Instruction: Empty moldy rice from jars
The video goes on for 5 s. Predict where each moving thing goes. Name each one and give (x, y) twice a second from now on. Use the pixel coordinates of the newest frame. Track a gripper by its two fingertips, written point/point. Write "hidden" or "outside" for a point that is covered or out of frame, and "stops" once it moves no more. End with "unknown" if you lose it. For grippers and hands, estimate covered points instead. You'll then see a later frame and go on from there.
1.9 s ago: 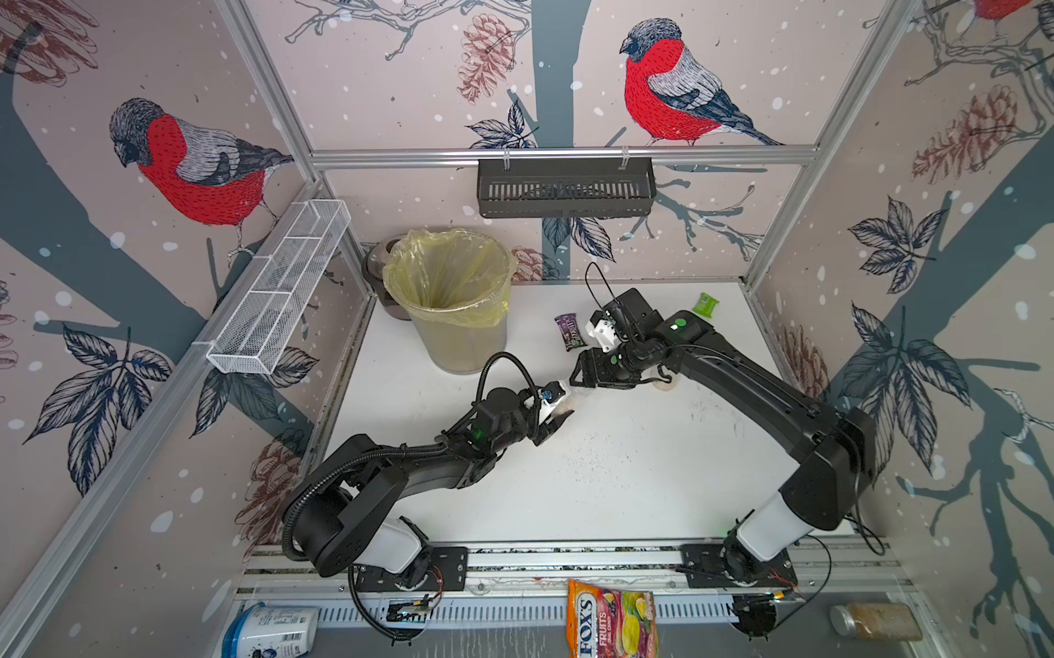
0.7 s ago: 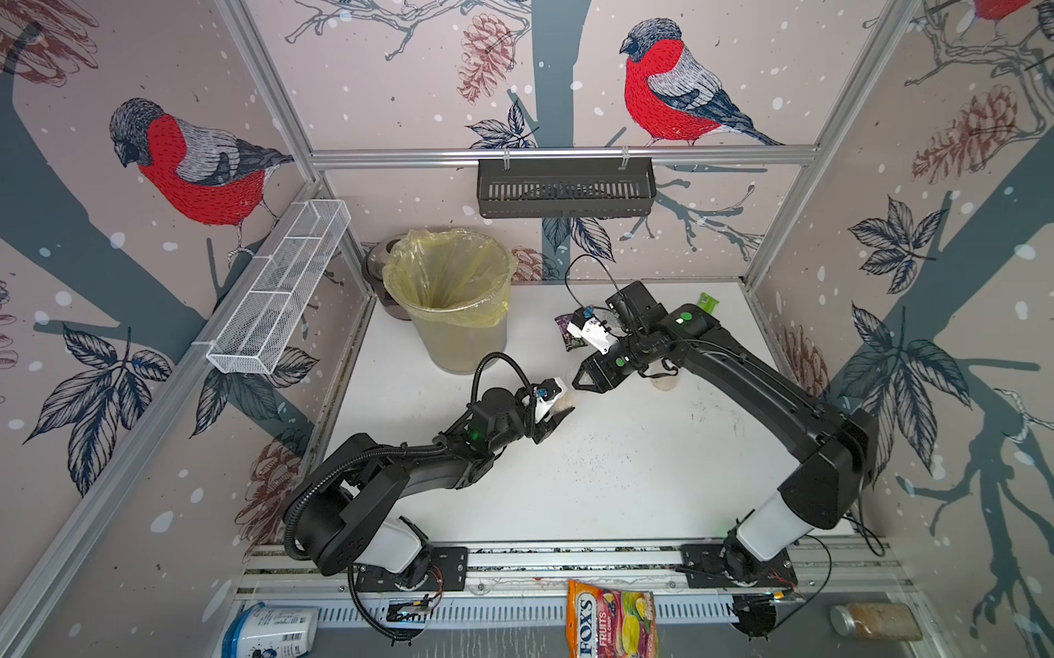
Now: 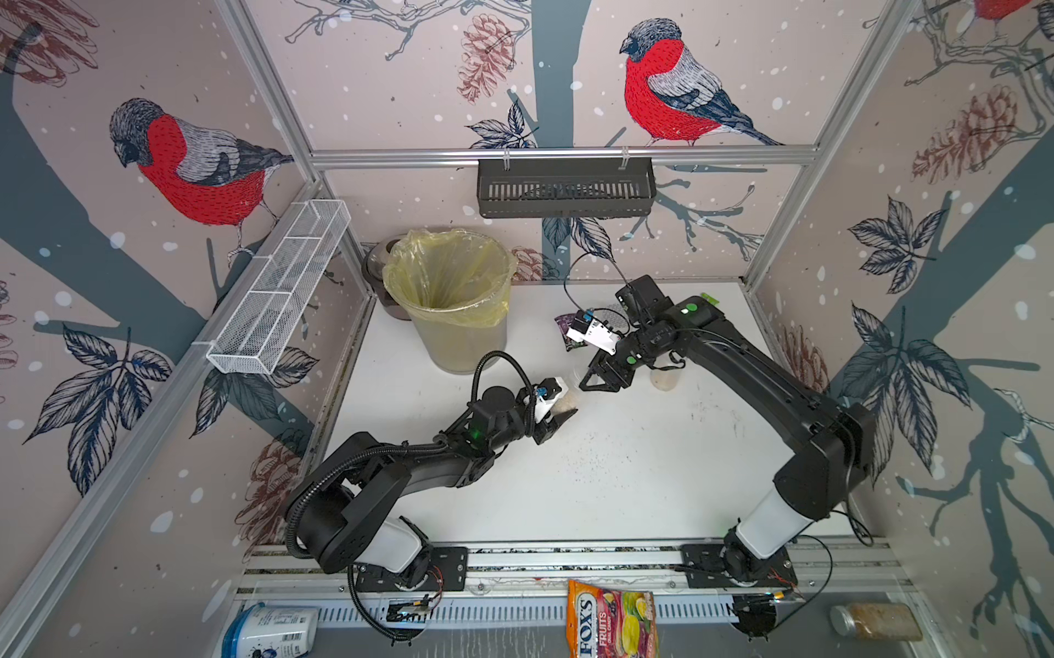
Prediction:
robot's right gripper: (582, 387)/(589, 371) (584, 387)/(589, 369) (586, 390)/(589, 369) (586, 391)/(587, 370) (575, 391)/(578, 365) (582, 364)/(594, 342) (581, 370)/(607, 371) (576, 377)/(605, 382) (572, 381)/(601, 386) (573, 386)/(599, 389) (573, 388)/(593, 390)

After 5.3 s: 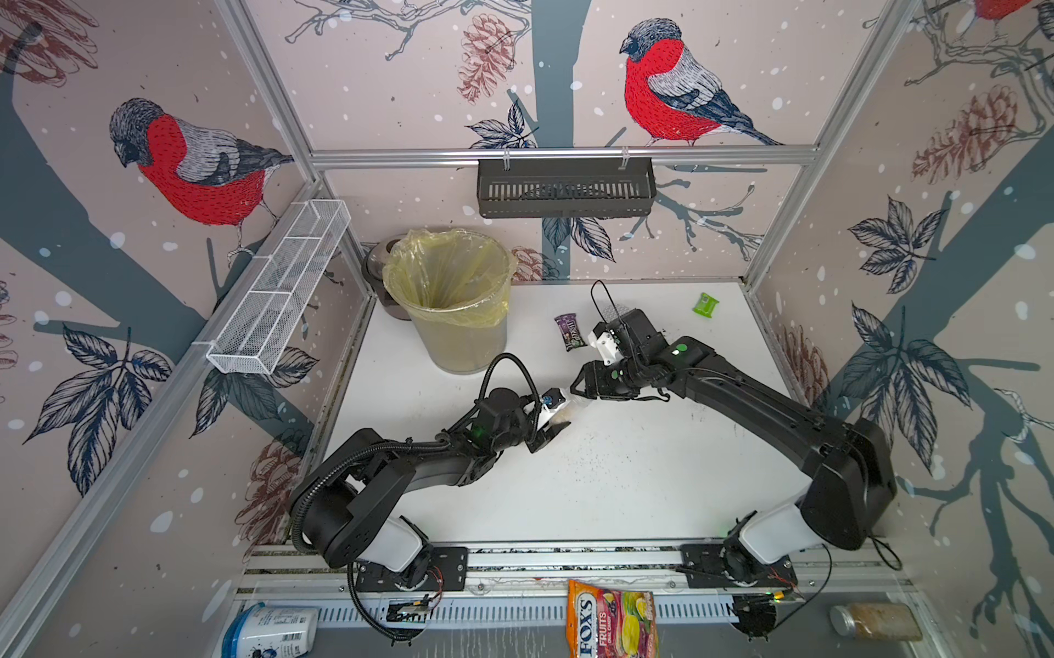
robot's right gripper: (573, 390)/(592, 391) (576, 391)/(592, 385) (578, 393)/(590, 380) (582, 392)/(590, 376) (587, 389)/(591, 373) (583, 394)/(587, 378) (576, 401)/(583, 384) (579, 398)/(589, 377) (586, 396)/(601, 365) (583, 373)/(612, 368) (577, 374)/(612, 383)

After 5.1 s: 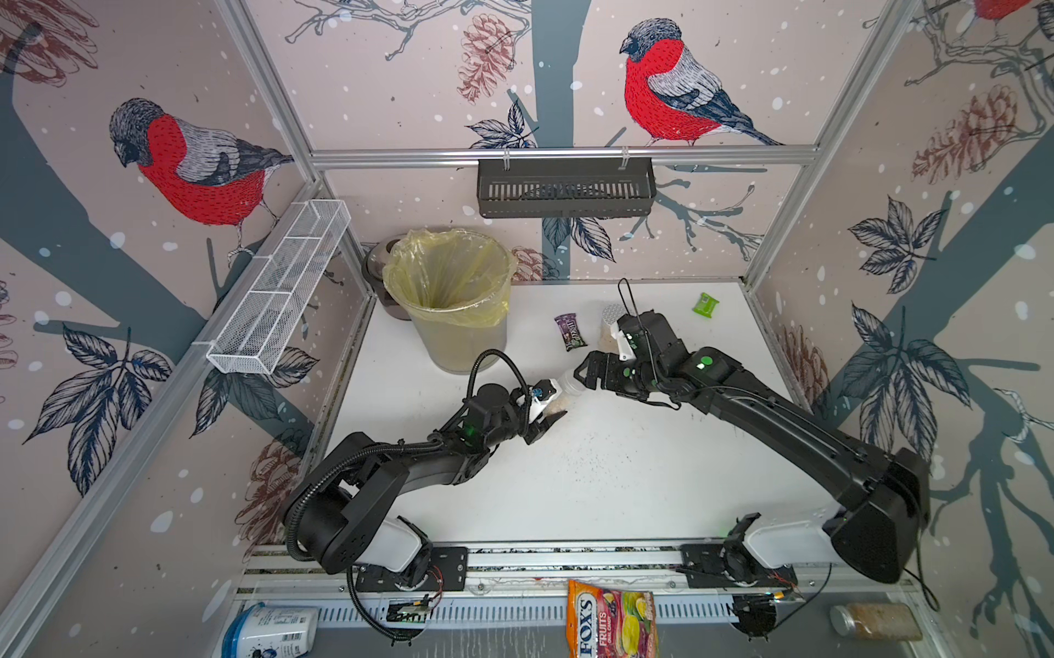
clear round jar lid: (575, 382) (573, 380) (572, 378) (573, 379) (576, 380) (584, 376) (600, 365) (621, 388) (626, 425) (622, 437) (621, 438)
robot's right gripper: (576, 374)/(610, 383) (562, 377)/(593, 384) (558, 380)/(587, 385) (561, 381)/(585, 384) (567, 378)/(587, 377) (575, 386)/(592, 378) (574, 377)/(588, 367) (615, 385)/(632, 381) (618, 436)/(637, 435) (615, 442)/(634, 440) (605, 440)/(634, 437)

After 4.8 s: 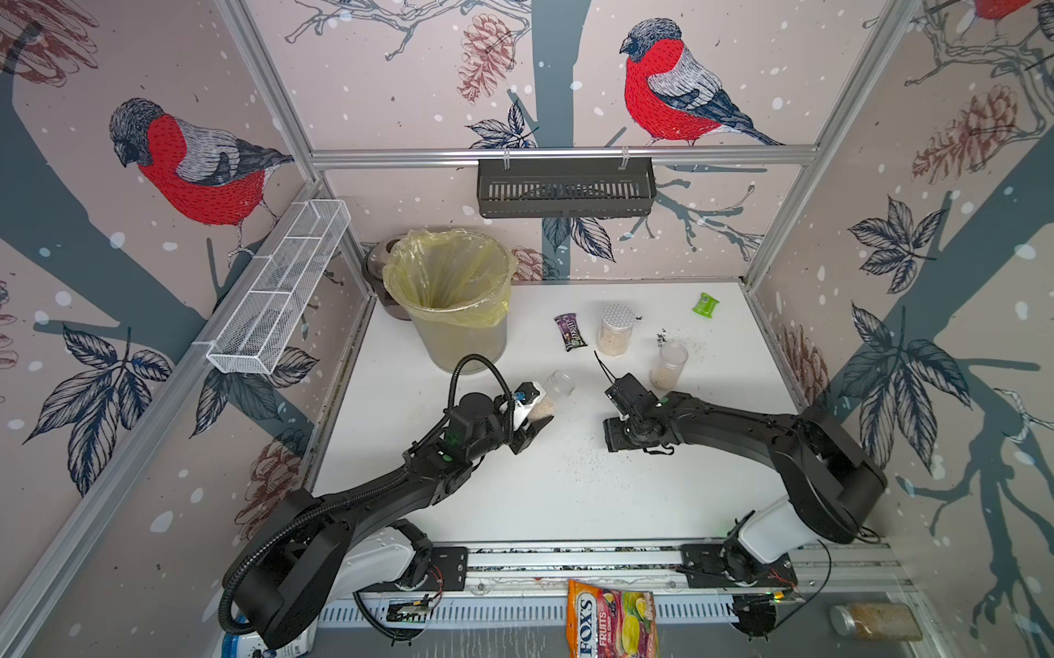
clear jar with rice: (550, 395) (548, 396) (547, 396) (547, 398) (547, 399) (546, 392) (546, 383) (545, 374) (552, 363) stops
robot's left gripper: (537, 397)/(552, 417) (535, 399)/(550, 419) (535, 397)/(551, 416) (535, 395)/(551, 414) (536, 395)/(552, 414) (536, 394)/(552, 413) (524, 385)/(550, 414) (516, 377)/(550, 410) (522, 361)/(557, 392) (524, 357)/(556, 386) (527, 356)/(554, 382)
robot's right gripper: (607, 441)/(633, 437) (603, 434)/(636, 430) (585, 409)/(616, 403) (555, 405)/(581, 394) (536, 393)/(559, 383) (535, 386)/(550, 379) (536, 374)/(550, 370) (539, 355)/(555, 354) (547, 343)/(564, 345) stops

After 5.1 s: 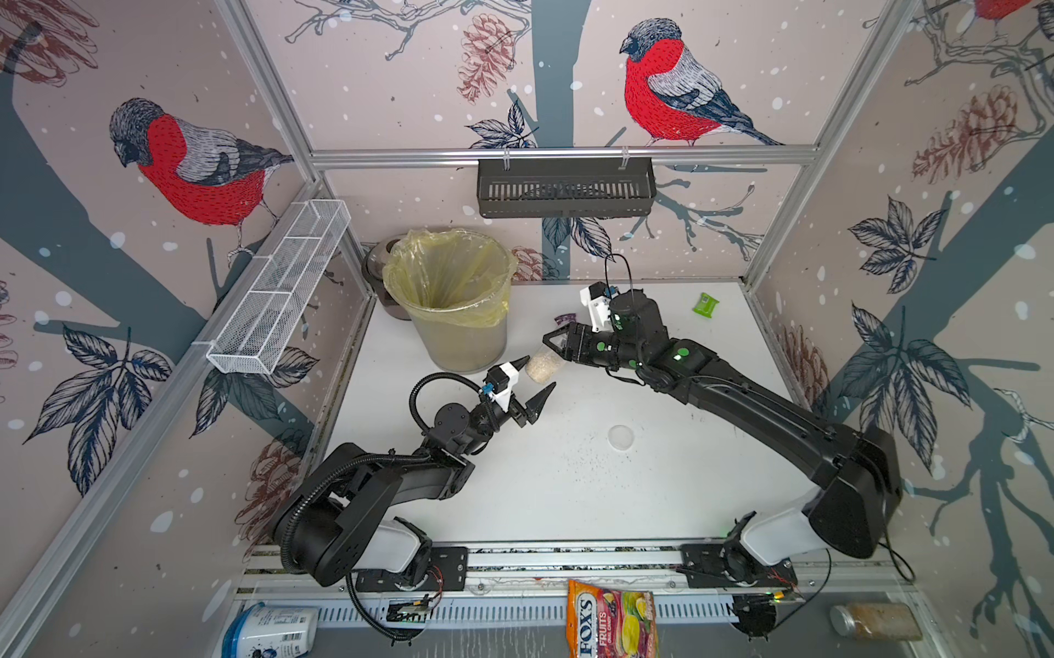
clear jar with rice: (548, 359) (546, 360) (545, 360) (544, 359) (542, 357) (539, 355) (536, 350) (531, 345) (523, 340) (491, 302) (462, 260)
robot's left gripper: (529, 358)/(554, 382) (532, 359)/(552, 380) (532, 358)/(550, 378) (531, 358)/(549, 377) (529, 356)/(547, 374) (527, 353)/(545, 372) (526, 352)/(544, 370) (516, 348)/(535, 365) (508, 346)/(528, 362) (481, 312)/(505, 325) (440, 269)/(466, 277)
robot's right gripper: (545, 339)/(561, 343) (542, 340)/(559, 344) (541, 341)/(558, 345) (542, 340)/(558, 344) (538, 337)/(554, 341) (533, 334)/(551, 339) (529, 331)/(551, 336) (534, 317)/(560, 324) (549, 296)/(575, 305) (564, 306)/(590, 314) (577, 325)/(602, 331)

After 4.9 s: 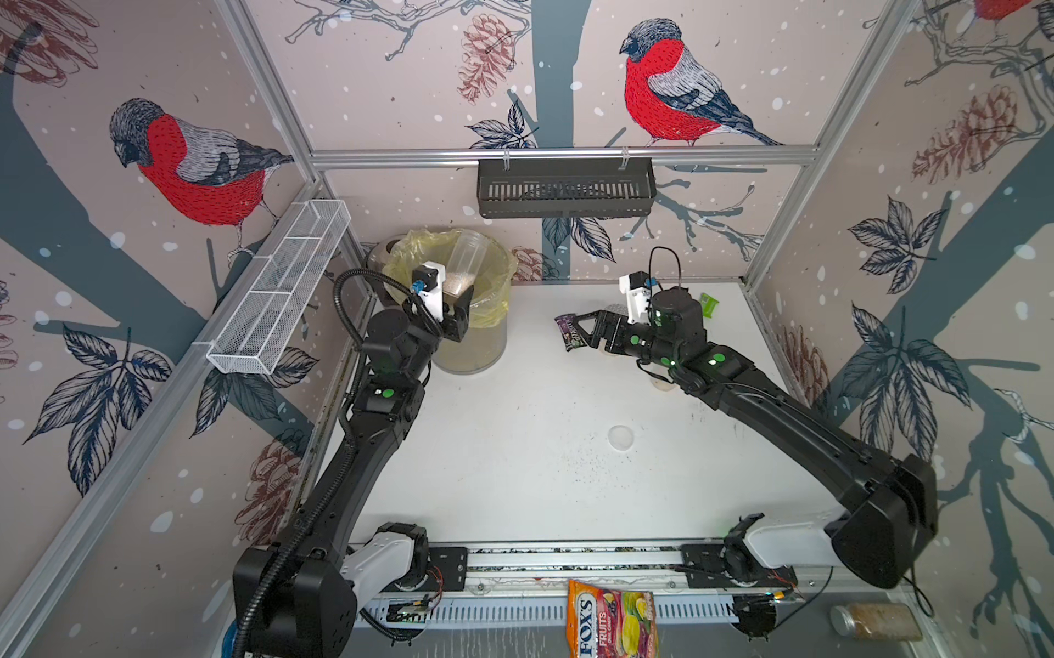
robot's left gripper: (445, 279)/(472, 287) (433, 263)/(458, 272) (421, 270)/(444, 283) (433, 277)/(452, 295) (430, 274)/(446, 294) (435, 273)/(448, 294) (444, 275)/(455, 297) (445, 277)/(455, 298) (439, 276)/(451, 296) (441, 280)/(453, 300) (430, 272)/(444, 292)
robot's right gripper: (573, 320)/(599, 326) (604, 329)/(628, 335) (617, 330)/(639, 338) (616, 331)/(636, 340) (603, 335)/(624, 340) (596, 336)/(616, 340) (596, 335)/(616, 340) (596, 334)/(616, 338) (597, 329)/(616, 334) (588, 327)/(608, 331) (588, 326)/(608, 331)

